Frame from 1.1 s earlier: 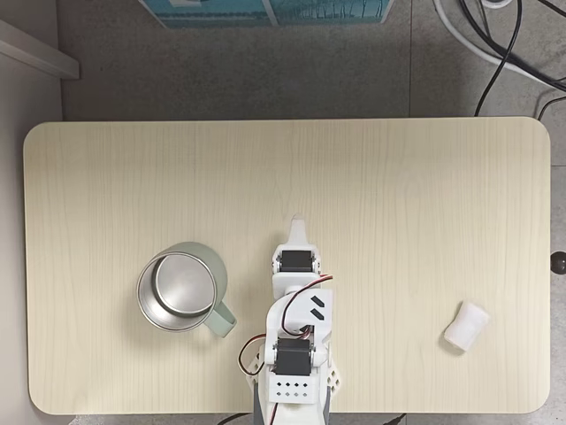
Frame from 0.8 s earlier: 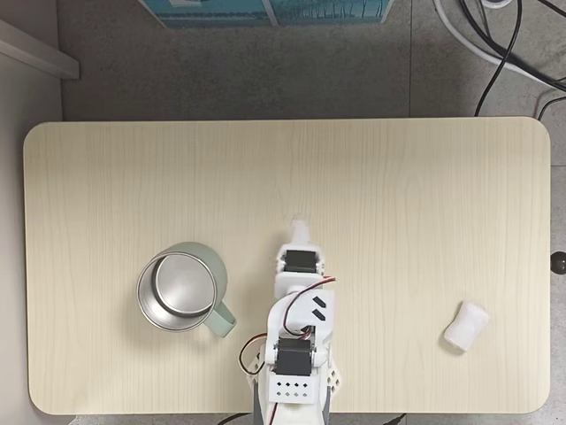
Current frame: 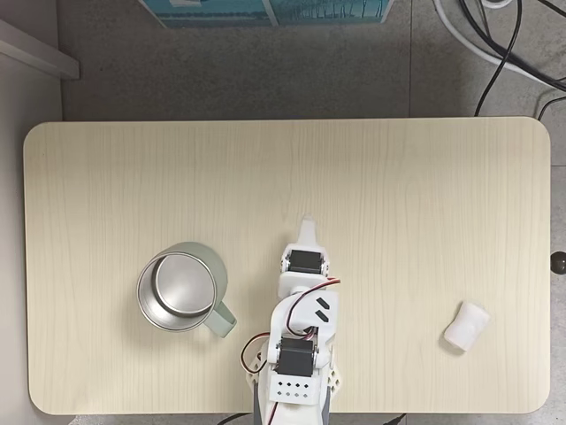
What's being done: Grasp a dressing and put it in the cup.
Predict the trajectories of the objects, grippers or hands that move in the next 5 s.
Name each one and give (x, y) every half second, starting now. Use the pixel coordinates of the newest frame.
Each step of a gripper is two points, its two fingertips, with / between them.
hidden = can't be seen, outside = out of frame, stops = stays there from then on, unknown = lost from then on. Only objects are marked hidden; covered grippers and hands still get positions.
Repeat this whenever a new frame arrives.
white gauze dressing roll: (466, 326) (466, 326) (466, 326) (466, 326) (466, 326) (466, 327) (467, 331) hidden hidden (469, 297) (375, 236)
white robot gripper: (308, 219)/(308, 214) (318, 236)/(317, 238) (369, 262)/(377, 264) (406, 280)/(413, 295) (444, 297)/(448, 327) (462, 309)/(468, 345) (459, 317)/(473, 345) (463, 333)/(476, 347) (463, 317)/(474, 332) (461, 290)/(468, 307) (364, 230)/(380, 241)

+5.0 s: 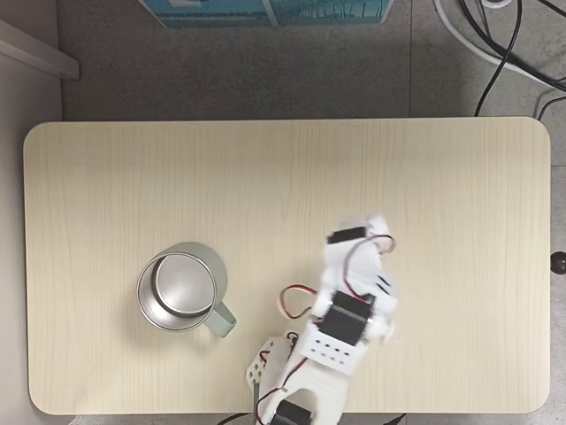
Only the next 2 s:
white gauze dressing roll: (375, 236) (225, 249) (178, 289) (175, 286) (180, 279)
white robot gripper: (364, 230)/(380, 241) (218, 251)/(235, 251) (171, 294)/(188, 287) (162, 298)/(182, 289) (157, 300)/(184, 289)

